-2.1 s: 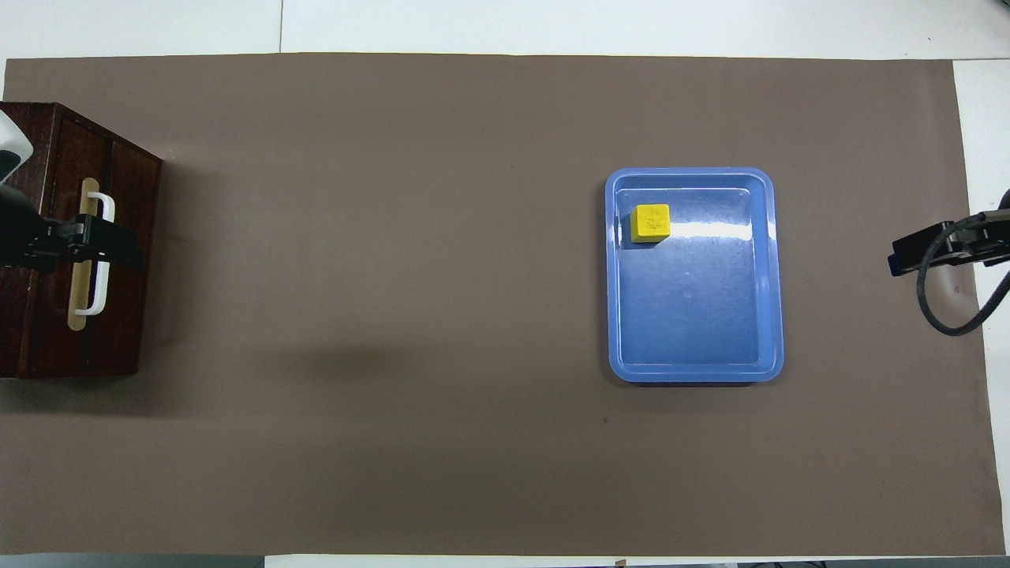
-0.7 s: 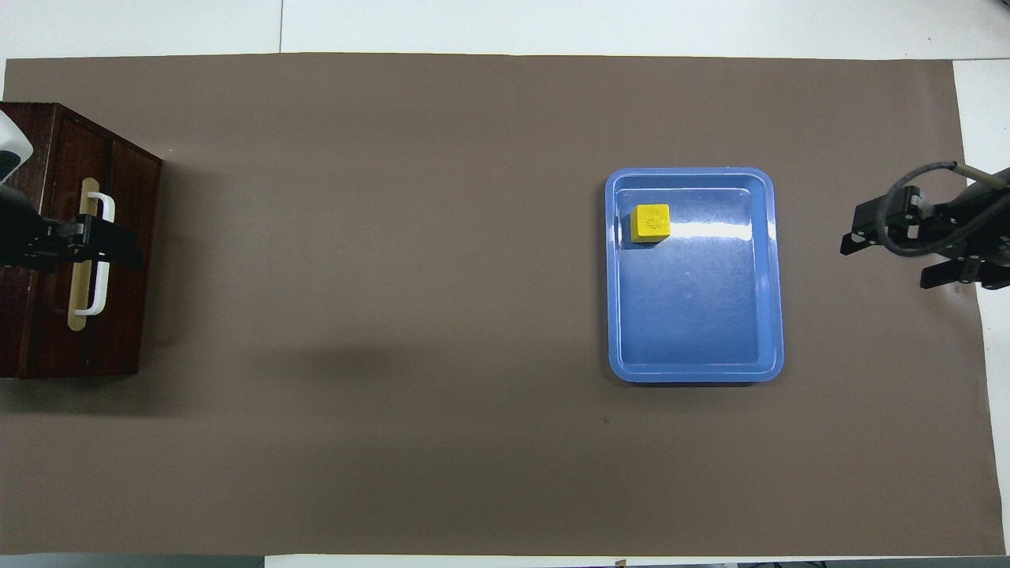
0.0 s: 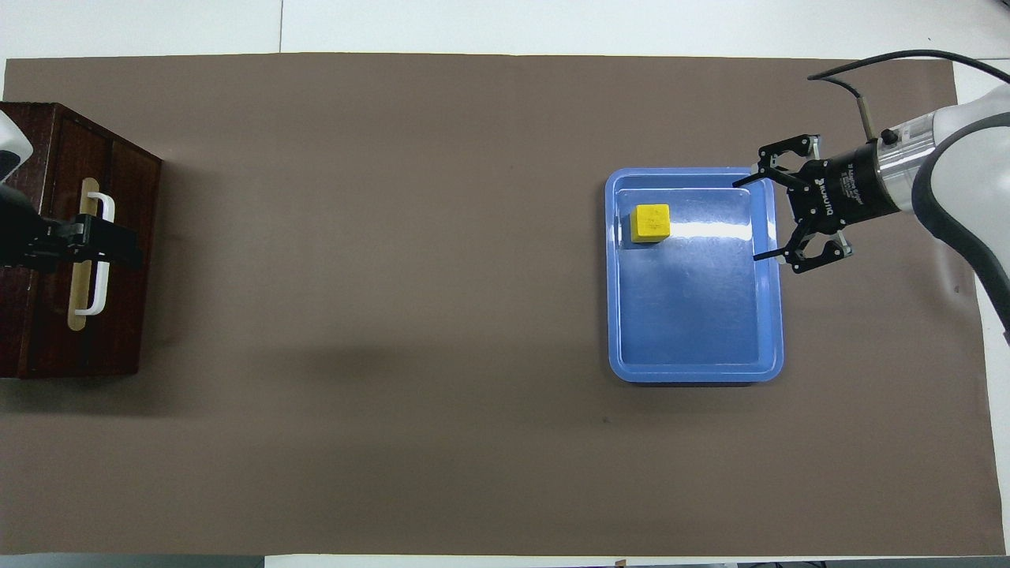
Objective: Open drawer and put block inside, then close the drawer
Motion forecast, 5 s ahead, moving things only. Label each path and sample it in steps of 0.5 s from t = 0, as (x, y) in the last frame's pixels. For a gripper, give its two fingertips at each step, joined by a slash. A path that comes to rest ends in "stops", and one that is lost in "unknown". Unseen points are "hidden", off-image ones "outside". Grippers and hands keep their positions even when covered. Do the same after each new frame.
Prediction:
yellow block: (650, 222) (650, 222) (650, 222) (650, 222) (650, 222) (650, 222) (649, 215) (649, 202) (652, 196) (662, 194) (664, 194)
wooden drawer with white handle: (66, 246) (66, 246) (66, 246) (66, 246) (66, 246) (66, 246) (66, 246) (66, 246) (74, 246) (102, 246) (114, 246)
robot's left gripper: (138, 257)/(58, 261) (138, 257)/(58, 261) (139, 257)/(58, 261) (141, 246)/(56, 248) (143, 230)/(53, 222) (179, 216)/(102, 206) (167, 232)/(92, 223) (177, 243)/(106, 233) (196, 242)/(126, 230) (252, 244)/(185, 228) (268, 246)/(203, 229)
robot's right gripper: (754, 253)/(735, 187) (701, 246)/(692, 187) (666, 236)/(663, 180) (657, 239)/(653, 185) (659, 241)/(654, 188) (656, 239)/(652, 192) (650, 230)/(648, 199) (653, 217)/(649, 184) (657, 213)/(649, 175) (670, 214)/(662, 173) (670, 214)/(662, 172)

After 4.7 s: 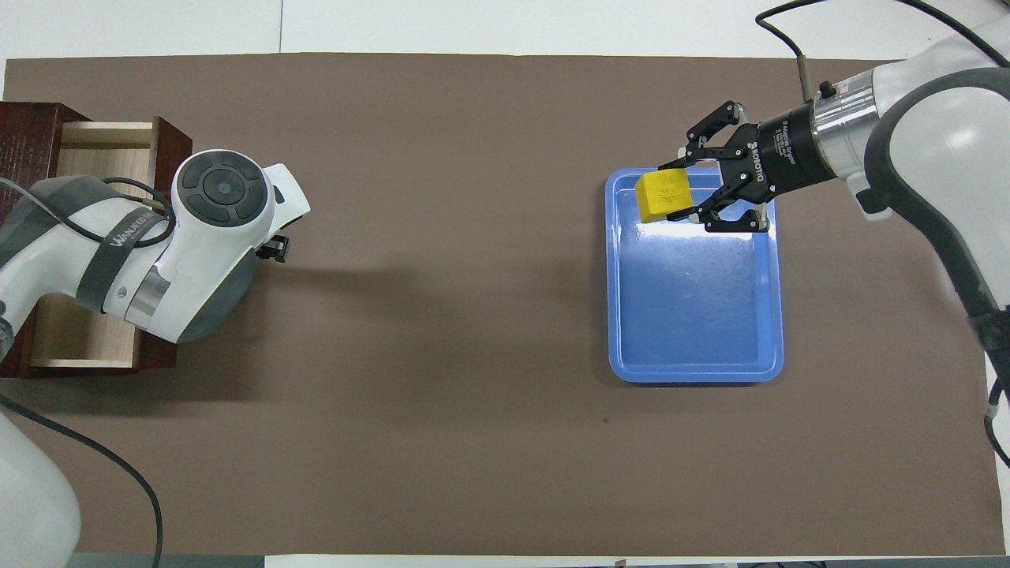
yellow block: (664, 194) (664, 194) (662, 194) (560, 197) (477, 204) (439, 212) (425, 219) stops
robot's left gripper: (266, 246)/(201, 229) (269, 239)/(201, 225) (288, 210)/(212, 222) (377, 224)/(329, 285) (373, 194)/(375, 272) (386, 192)/(393, 268) (393, 184)/(399, 259) (410, 192)/(414, 266) (412, 204)/(415, 249) stops
robot's right gripper: (670, 214)/(662, 172) (670, 214)/(662, 173) (669, 214)/(662, 173) (574, 214)/(571, 171) (474, 218)/(476, 173) (428, 244)/(428, 201) (428, 241)/(429, 198) (426, 242)/(427, 199) (428, 248)/(428, 205) (428, 247)/(428, 204) (430, 260)/(431, 184)

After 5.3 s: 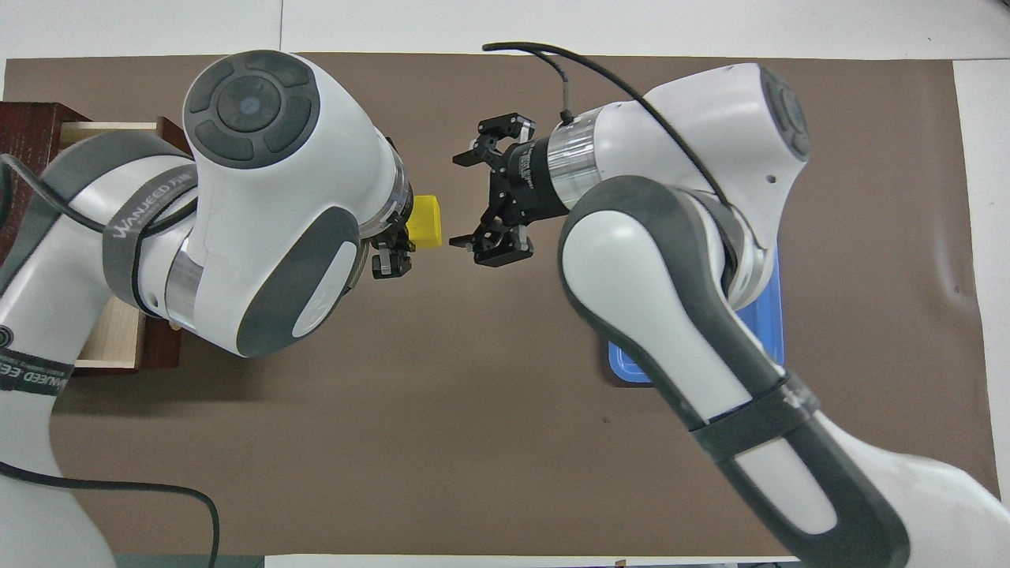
yellow block: (417, 221) (334, 193) (238, 194) (147, 208) (111, 222) (112, 235) (121, 247) (124, 255) (125, 263) (126, 267) hidden
robot's left gripper: (403, 198)/(408, 242) (326, 164)/(331, 209) (238, 163)/(236, 208) (144, 191)/(136, 234) (96, 195)/(93, 237) (108, 219)/(102, 258) (125, 226)/(119, 264) (129, 231)/(124, 269) (132, 240)/(127, 278) (137, 238)/(130, 284) (124, 208)/(113, 281)
robot's right gripper: (459, 237)/(463, 162) (692, 190)/(684, 115) (840, 211)/(782, 162) (955, 217)/(871, 215) (996, 289)/(909, 298) (976, 260)/(894, 267) (971, 259)/(890, 266) (979, 264)/(896, 271) (987, 263)/(902, 271) stops

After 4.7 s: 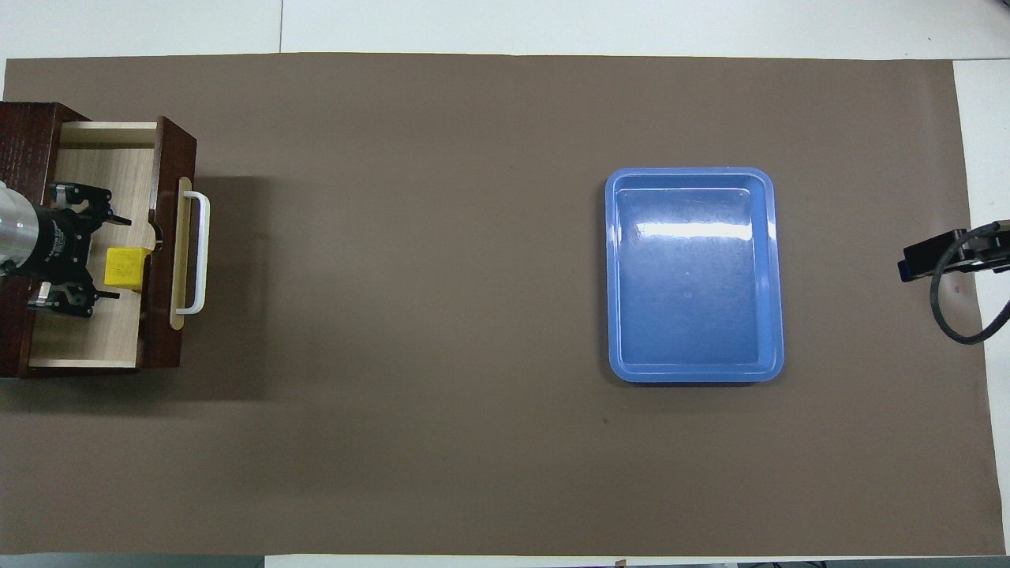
wooden drawer with white handle: (115, 246) (115, 246) (115, 246) (111, 247) (89, 247) (66, 246) stops
robot's left gripper: (126, 221)/(117, 287) (178, 214)/(166, 286) (200, 235)/(187, 301) (184, 224)/(170, 288) (143, 221)/(131, 285) (77, 222)/(67, 287) (83, 222)/(69, 286) (119, 225)/(76, 288) (124, 264)/(48, 294) (173, 261)/(93, 283) (171, 236)/(90, 250)

